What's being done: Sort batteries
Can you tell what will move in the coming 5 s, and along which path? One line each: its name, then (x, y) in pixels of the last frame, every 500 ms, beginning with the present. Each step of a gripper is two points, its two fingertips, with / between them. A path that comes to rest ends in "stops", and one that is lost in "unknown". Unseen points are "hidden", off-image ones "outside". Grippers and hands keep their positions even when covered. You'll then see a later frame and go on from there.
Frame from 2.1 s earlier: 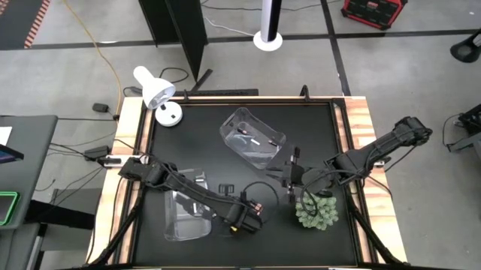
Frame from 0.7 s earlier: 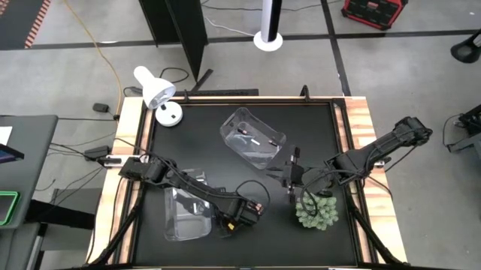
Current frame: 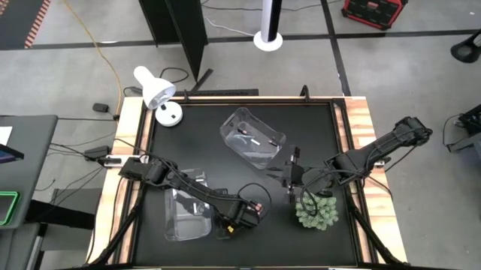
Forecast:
left gripper: (220, 222)/(220, 216) (220, 221)/(221, 218) (220, 219)/(221, 215) (220, 217)/(221, 213) (218, 213)/(219, 210) (213, 208)/(214, 205) (201, 205)/(201, 201) (186, 204)/(187, 201) (183, 203)/(184, 200) (181, 204)/(182, 199) (179, 206)/(181, 196)

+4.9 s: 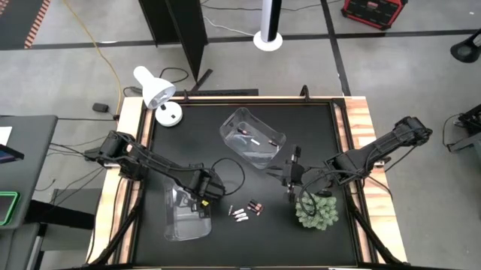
left gripper: (180, 206)/(182, 197) (177, 205)/(179, 192) (203, 208)/(205, 196) (221, 211)/(222, 199) (224, 214)/(226, 202) (227, 216)/(229, 205) stops

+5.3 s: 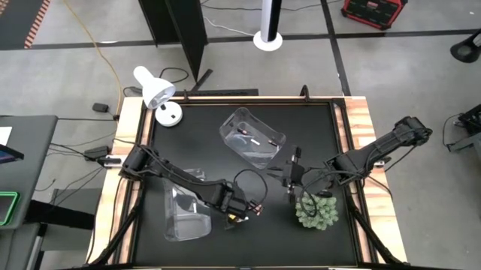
left gripper: (228, 213)/(230, 205) (227, 214)/(229, 206) (227, 214)/(229, 206) (227, 214)/(229, 206) (227, 214)/(229, 207) (227, 213)/(230, 208) (228, 212)/(230, 208) (228, 211)/(230, 208) (227, 207)/(229, 204) (225, 201)/(227, 198) (213, 197)/(215, 194)

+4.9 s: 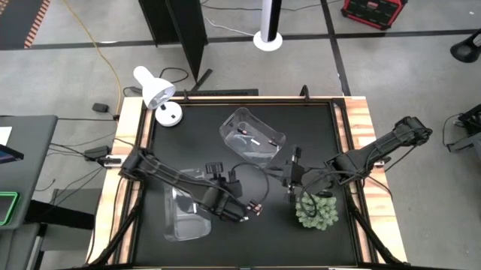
left gripper: (218, 197)/(220, 194) (191, 197)/(193, 194) (191, 195)/(193, 192) (191, 194)/(193, 190) (192, 196)/(195, 187) (202, 182)/(197, 171) stops
right gripper: (266, 174)/(267, 168) (268, 174)/(268, 168) (264, 171)/(266, 164) (261, 167)/(264, 161) (260, 179)/(261, 170) (258, 207)/(256, 199) (255, 218)/(252, 209) (258, 217)/(255, 208) (268, 214)/(265, 206) (274, 218)/(271, 210) (275, 216)/(272, 209)

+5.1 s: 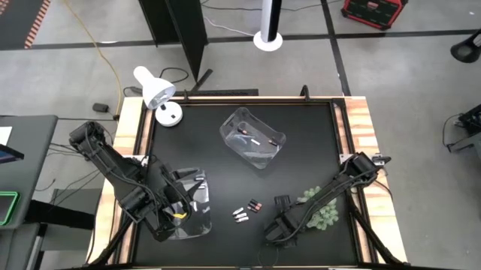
right gripper: (275, 216)/(272, 208) (276, 214)/(273, 207) (277, 212)/(274, 204) (278, 209)/(275, 202) (279, 206)/(276, 199) (280, 205)/(277, 198) (280, 204)/(277, 197) (279, 204)/(276, 197) (276, 204)/(273, 197) (271, 203)/(268, 197) (271, 204)/(268, 197)

